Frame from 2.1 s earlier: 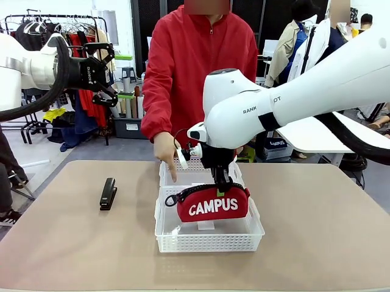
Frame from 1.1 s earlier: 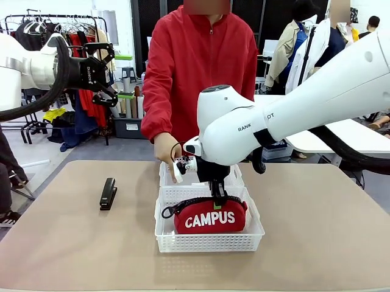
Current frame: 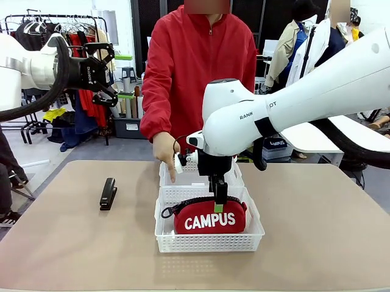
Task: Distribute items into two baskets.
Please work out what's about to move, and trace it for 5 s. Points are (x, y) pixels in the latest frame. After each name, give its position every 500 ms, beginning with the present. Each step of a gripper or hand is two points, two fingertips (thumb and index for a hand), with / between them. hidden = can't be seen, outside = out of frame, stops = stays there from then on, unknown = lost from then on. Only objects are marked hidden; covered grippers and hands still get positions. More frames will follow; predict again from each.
hand on the left: (177, 156)/(173, 182) (177, 155)/(174, 181) (177, 154)/(173, 179) (178, 153)/(174, 178) (178, 151)/(175, 174) (175, 148)/(172, 165) (171, 145)/(168, 155) (168, 144)/(165, 149) (165, 151)/(162, 156) (162, 158)/(159, 163) (171, 116)/(171, 120)
robot's right gripper: (214, 192)/(218, 211) (214, 189)/(218, 208) (214, 190)/(218, 209) (213, 177)/(214, 195) (239, 144)/(233, 153) (263, 125)/(250, 126) (270, 124)/(254, 123) (270, 122)/(254, 117) (287, 93)/(274, 69) (283, 82)/(279, 51) (279, 89)/(277, 58)

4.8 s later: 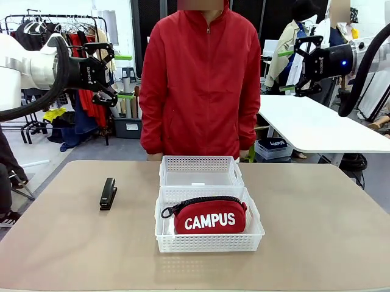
hand on the left: (160, 162)/(157, 168) (186, 47)/(191, 49) (186, 0)/(201, 0) (175, 30)/(180, 26) (175, 108)/(171, 107) (166, 140)/(161, 144) (149, 129)/(142, 135) (139, 126)/(129, 135) (138, 135)/(126, 149) (138, 143)/(123, 163) (139, 145)/(123, 165)
hand on the right: (241, 156)/(240, 161) (241, 156)/(240, 161) (241, 156)/(241, 161) (244, 156)/(245, 161) (253, 157)/(254, 162) (254, 157)/(257, 162) (250, 156)/(252, 161) (246, 155)/(248, 161) (243, 155)/(244, 160) (241, 155)/(241, 160) (240, 155)/(239, 160)
robot's left gripper: (132, 60)/(133, 94) (132, 60)/(133, 94) (132, 60)/(133, 94) (132, 60)/(133, 94) (132, 60)/(133, 94) (132, 60)/(133, 94) (132, 60)/(133, 94) (132, 60)/(133, 94) (132, 60)/(133, 94) (132, 60)/(133, 94) (133, 72)/(129, 103)

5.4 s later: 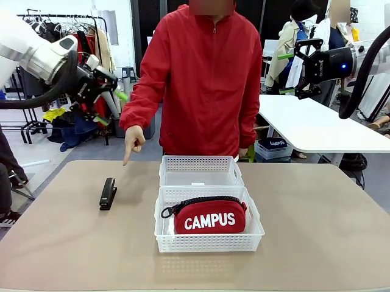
black stapler: (108, 194) (108, 194) (108, 194) (108, 194) (108, 194) (108, 194) (108, 194) (108, 194) (107, 194) (106, 194) (103, 183)
hand on the left: (140, 145)/(124, 165) (140, 146)/(124, 167) (141, 147)/(125, 168) (141, 146)/(125, 167) (142, 146)/(126, 167) (142, 146)/(128, 168) (144, 147)/(130, 169) (146, 147)/(133, 168) (147, 147)/(135, 168) (146, 147)/(132, 167) (146, 147)/(130, 166)
hand on the right: (239, 155)/(239, 159) (238, 155)/(238, 160) (238, 155)/(238, 160) (238, 155)/(238, 160) (238, 155)/(238, 160) (238, 156)/(238, 161) (236, 46)/(239, 41) (221, 11)/(218, 6) (234, 101)/(236, 108) (237, 144)/(237, 150) (239, 151)/(237, 156)
robot's left gripper: (127, 100)/(110, 121) (113, 132)/(90, 136) (111, 146)/(87, 145) (111, 146)/(87, 145) (109, 163)/(83, 159) (111, 184)/(84, 182) (117, 190)/(91, 190) (118, 193)/(94, 194) (112, 194)/(101, 194) (110, 194)/(101, 194) (109, 187)/(101, 187)

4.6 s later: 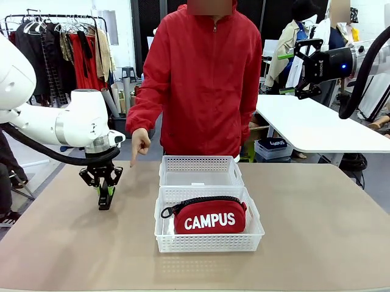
black stapler: (106, 194) (102, 181) (98, 163) (97, 130) (103, 105) (105, 103) (105, 103) (105, 103) (105, 103) (105, 104) (110, 108)
hand on the left: (146, 147)/(131, 167) (146, 147)/(129, 166) (146, 147)/(128, 165) (146, 146)/(129, 164) (146, 146)/(129, 164) (152, 136)/(147, 147) (163, 150)/(160, 157) (182, 140)/(181, 155) (189, 134)/(189, 154) stops
robot's left gripper: (110, 194)/(101, 194) (109, 185)/(100, 185) (102, 162)/(93, 162) (103, 130)/(93, 130) (110, 105)/(99, 105) (112, 102)/(101, 102) (112, 102)/(102, 102) (112, 102)/(102, 102) (112, 102)/(102, 102) (112, 102)/(102, 102) (113, 110)/(103, 108)

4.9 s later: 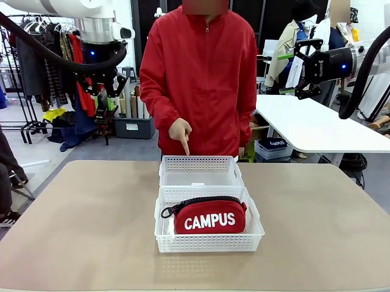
black stapler: (104, 108) (131, 110) (157, 111) (171, 111) (176, 114) (184, 127) (195, 144) (200, 157) (200, 162) (200, 164) (198, 171)
hand on the left: (188, 135)/(188, 156) (189, 134)/(189, 154) (190, 133)/(190, 153) (195, 131)/(195, 151) (200, 129)/(199, 148) (203, 128)/(201, 146) (203, 130)/(201, 146) (200, 129)/(200, 147) (197, 129)/(198, 147) (195, 129)/(197, 147) (192, 128)/(194, 147)
hand on the right: (239, 153)/(238, 158) (240, 154)/(238, 159) (241, 154)/(239, 159) (245, 152)/(243, 157) (250, 153)/(250, 159) (253, 155)/(253, 162) stops
robot's left gripper: (111, 109)/(101, 107) (130, 110)/(123, 107) (157, 111)/(153, 107) (171, 111)/(169, 107) (173, 113)/(171, 109) (187, 130)/(186, 126) (195, 143)/(195, 138) (198, 157)/(198, 152) (198, 163)/(198, 158) (198, 164)/(198, 160) (195, 172)/(195, 167)

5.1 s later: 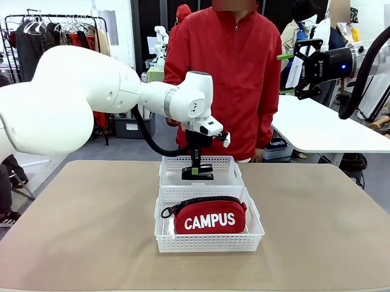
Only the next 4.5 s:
hand on the left: (191, 128)/(194, 147) (192, 128)/(194, 147) (193, 128)/(195, 147) (193, 128)/(195, 147) (193, 128)/(195, 147) (193, 128)/(195, 147) (188, 124)/(191, 139) (173, 143)/(170, 150) (178, 150)/(174, 156) (178, 152)/(175, 158)
robot's left gripper: (195, 173)/(195, 168) (196, 176)/(196, 172) (197, 179)/(197, 174) (198, 179)/(198, 169) (199, 177)/(198, 164) (198, 176)/(198, 164) (199, 177)/(198, 165) (199, 177)/(198, 165) (195, 171)/(189, 161) (189, 158)/(178, 152)

